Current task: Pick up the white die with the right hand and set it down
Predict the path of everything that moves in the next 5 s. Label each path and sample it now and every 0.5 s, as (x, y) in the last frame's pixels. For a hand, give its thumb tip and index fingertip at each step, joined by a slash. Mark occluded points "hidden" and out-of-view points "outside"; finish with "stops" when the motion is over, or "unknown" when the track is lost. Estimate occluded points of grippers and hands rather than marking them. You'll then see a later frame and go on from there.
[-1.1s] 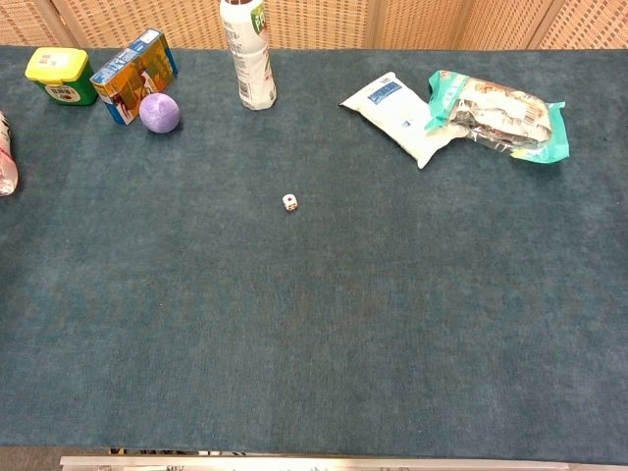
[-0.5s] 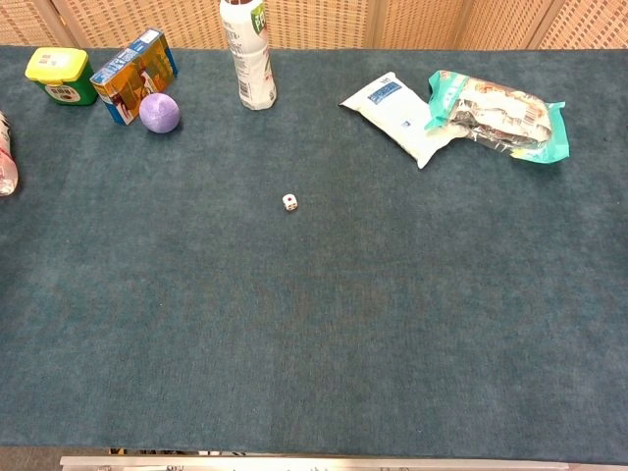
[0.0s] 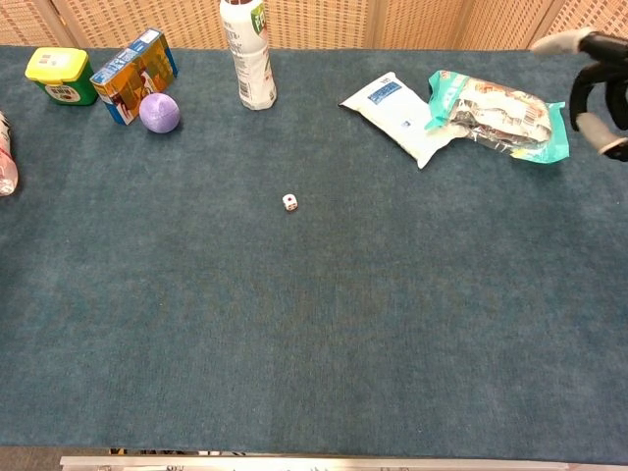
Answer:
white die: (289, 202) (289, 202) (289, 202) (289, 202) (289, 202) (289, 202) (291, 204) (294, 213) (294, 215) (299, 228) (299, 228)
right robot hand: (580, 118)/(533, 48) (425, 127)/(363, 107) (354, 148)/(316, 156) (323, 166)/(296, 175) (307, 179)/(286, 187) (304, 182)/(286, 192) (308, 188)/(289, 196) (319, 182)/(294, 189) (315, 198)/(293, 205) (320, 207)/(294, 214) (388, 140)/(352, 138)

